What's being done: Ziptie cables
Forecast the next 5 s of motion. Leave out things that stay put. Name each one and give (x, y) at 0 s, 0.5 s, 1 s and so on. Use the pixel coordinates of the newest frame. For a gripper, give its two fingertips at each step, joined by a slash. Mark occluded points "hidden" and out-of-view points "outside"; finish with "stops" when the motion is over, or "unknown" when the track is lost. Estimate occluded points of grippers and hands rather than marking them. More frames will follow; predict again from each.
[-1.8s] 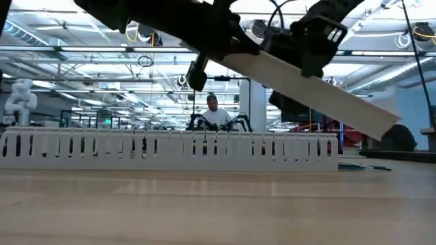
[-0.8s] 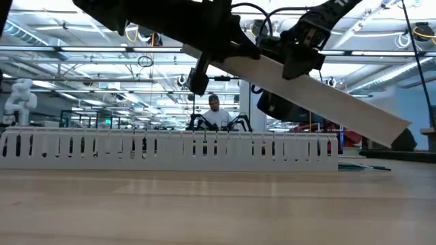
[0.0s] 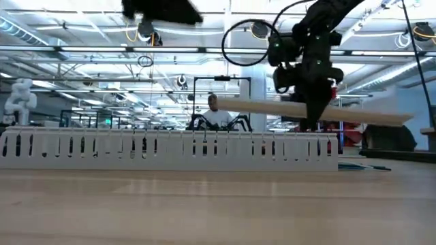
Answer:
white slotted cable duct: (168, 150) (168, 150) (159, 150) (160, 149) (158, 148) (149, 148) (146, 148) stops
long white duct cover: (314, 112) (344, 122) (345, 115) (347, 111) (346, 111) (343, 113) (342, 116) (342, 118) (343, 119) (339, 128) (336, 134)
bundle of colored wires: (208, 162) (208, 162) (198, 161) (197, 160) (193, 159) (182, 158) (177, 157) stops
left gripper: (202, 20)/(193, 23) (207, 86)/(212, 75) (191, 128)/(196, 122) (175, 153)/(183, 150) (162, 152)/(169, 150) (179, 131)/(182, 130) (202, 124)/(203, 123) (216, 134)/(215, 132) (230, 144)/(227, 141) (234, 147)/(231, 144) (236, 148)/(232, 145)
right gripper: (311, 128)/(303, 131) (344, 141)/(334, 140) (352, 135)/(339, 135) (357, 132)/(343, 133) (354, 132)/(340, 132) (348, 135)/(335, 134) (344, 138)/(332, 137) (343, 140)/(331, 139) (341, 141)/(329, 141) (339, 149)/(328, 147) (336, 155)/(326, 151)

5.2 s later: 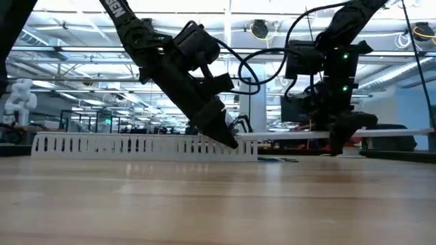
white slotted cable duct: (144, 147) (145, 147) (143, 147) (139, 147) (132, 147) stops
long white duct cover: (335, 134) (330, 139) (329, 139) (329, 135) (331, 133) (321, 132) (323, 135) (321, 138) (318, 139) (316, 137) (314, 139)
bundle of colored wires: (174, 157) (175, 157) (173, 157) (169, 157) (162, 157) stops
left gripper: (236, 148)/(232, 145) (237, 149)/(233, 146) (232, 159)/(229, 154) (233, 157)/(230, 153) (229, 158)/(227, 153) stops
right gripper: (334, 156)/(325, 152) (332, 161)/(323, 155) (332, 161)/(322, 155) (331, 157)/(319, 153) (331, 155)/(318, 151) (326, 151)/(314, 148) (328, 156)/(314, 151) (328, 160)/(313, 154) (325, 156)/(309, 150) (319, 148)/(303, 142) (309, 145)/(295, 140)

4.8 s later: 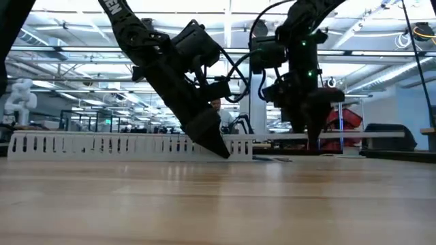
white slotted cable duct: (130, 147) (131, 147) (131, 147) (131, 147) (131, 147) (127, 147) (110, 139) (114, 147) (116, 147) stops
long white duct cover: (314, 136) (314, 142) (313, 145) (314, 145) (315, 145) (314, 141) (305, 145) (322, 140) (315, 140) stops
bundle of colored wires: (161, 157) (162, 157) (162, 157) (162, 157) (162, 157) (158, 157) (142, 151) (146, 157) (149, 157) stops
left gripper: (228, 158)/(225, 153) (228, 158)/(226, 154) (228, 159)/(226, 154) (228, 159)/(226, 154) (228, 159)/(226, 154) (226, 159)/(224, 154) (217, 156)/(216, 152) (221, 157)/(219, 153) (219, 158)/(218, 154) (212, 154)/(212, 151) (205, 151)/(205, 148)
right gripper: (312, 146)/(298, 139) (304, 145)/(290, 142) (293, 136)/(279, 135) (268, 128)/(263, 128) (246, 124)/(244, 122) (239, 132)/(236, 131) (234, 135)/(231, 134) (226, 134)/(223, 133) stops

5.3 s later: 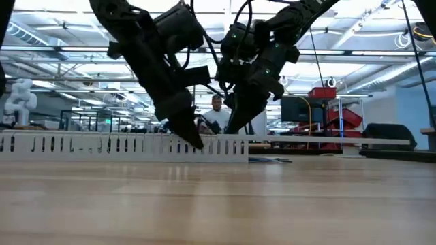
long white duct cover: (313, 140) (314, 140) (309, 140) (300, 139) (293, 139) (294, 139) (291, 139) (287, 139) (287, 139) (283, 139) (277, 139)
left gripper: (201, 149)/(202, 146) (205, 151)/(205, 147) (210, 153)/(210, 150) (213, 156)/(212, 152) (212, 156)/(211, 152) (212, 156)/(211, 152) (211, 157)/(211, 153) (205, 154)/(205, 150) (190, 155)/(192, 150) (191, 156)/(193, 152) (193, 153)/(195, 150)
right gripper: (230, 135)/(226, 133) (229, 135)/(226, 133) (228, 135)/(225, 133) (222, 134)/(218, 133) (215, 132)/(212, 131) (224, 121)/(222, 120) (220, 127)/(217, 125) (214, 134)/(211, 133) (213, 134)/(210, 133) (214, 134)/(211, 133) (208, 134)/(204, 133)

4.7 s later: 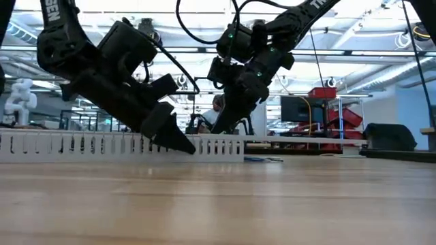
white slotted cable duct: (113, 148) (114, 148) (119, 148) (123, 148) (116, 148) (109, 148) (114, 148) (139, 148) (148, 148) (143, 148) (140, 148)
long white duct cover: (281, 139) (274, 139) (284, 138) (292, 138) (279, 138) (266, 138) (262, 137) (284, 138) (292, 138) (286, 138) (279, 138)
bundle of colored wires: (144, 157) (144, 157) (150, 157) (155, 157) (147, 157) (140, 157) (144, 157) (169, 157) (178, 157) (173, 157) (169, 157)
left gripper: (193, 153)/(194, 150) (193, 153)/(195, 150) (196, 154)/(198, 151) (196, 137)/(200, 134) (184, 147)/(187, 143) (172, 157)/(175, 152) (176, 156)/(178, 152) (199, 155)/(201, 151) (200, 153)/(202, 150) (189, 156)/(192, 152) (186, 160)/(189, 155)
right gripper: (215, 134)/(211, 133) (203, 134)/(200, 133) (215, 123)/(212, 121) (220, 125)/(217, 123) (208, 129)/(205, 128) (196, 133)/(193, 132) (189, 134)/(185, 132) (197, 127)/(194, 125) (207, 122)/(205, 120) (211, 127)/(207, 126) (207, 135)/(204, 133)

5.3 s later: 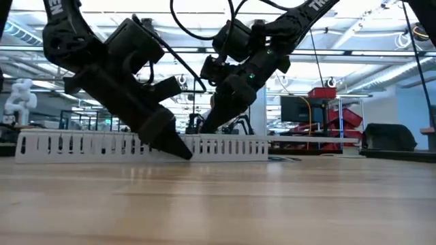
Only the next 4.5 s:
white slotted cable duct: (142, 148) (148, 148) (151, 148) (152, 148) (149, 148) (147, 148) (147, 148) (146, 148) (154, 148) (158, 148)
long white duct cover: (276, 137) (287, 138) (293, 138) (295, 138) (287, 138) (283, 138) (284, 138) (282, 138) (289, 138) (292, 138)
bundle of colored wires: (170, 157) (176, 157) (181, 157) (182, 157) (178, 157) (175, 157) (176, 157) (174, 157) (183, 157) (187, 157)
left gripper: (189, 159)/(191, 154) (192, 159)/(194, 154) (198, 155)/(200, 151) (201, 154)/(204, 150) (203, 155)/(205, 152) (202, 155)/(205, 152) (202, 155)/(204, 152) (201, 155)/(203, 152) (204, 156)/(206, 152) (197, 151)/(200, 148)
right gripper: (204, 135)/(200, 133) (215, 126)/(212, 124) (220, 126)/(217, 124) (220, 128)/(217, 126) (216, 133)/(213, 132) (203, 135)/(200, 133) (210, 120)/(207, 118) (206, 126)/(202, 124) (203, 120)/(200, 118) (225, 116)/(222, 115)

